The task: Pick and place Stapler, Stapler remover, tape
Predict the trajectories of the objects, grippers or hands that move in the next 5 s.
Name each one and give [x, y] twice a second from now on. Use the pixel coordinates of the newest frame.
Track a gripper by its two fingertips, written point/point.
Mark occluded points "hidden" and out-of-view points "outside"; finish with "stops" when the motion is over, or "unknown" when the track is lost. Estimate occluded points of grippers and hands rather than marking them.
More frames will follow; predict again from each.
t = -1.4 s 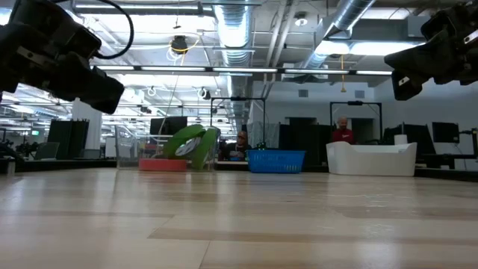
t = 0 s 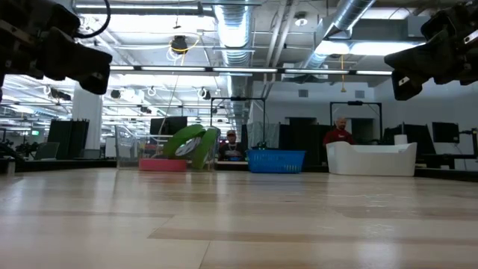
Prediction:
robot's left gripper: [109, 60]/[109, 60] [109, 48]/[108, 48] stops

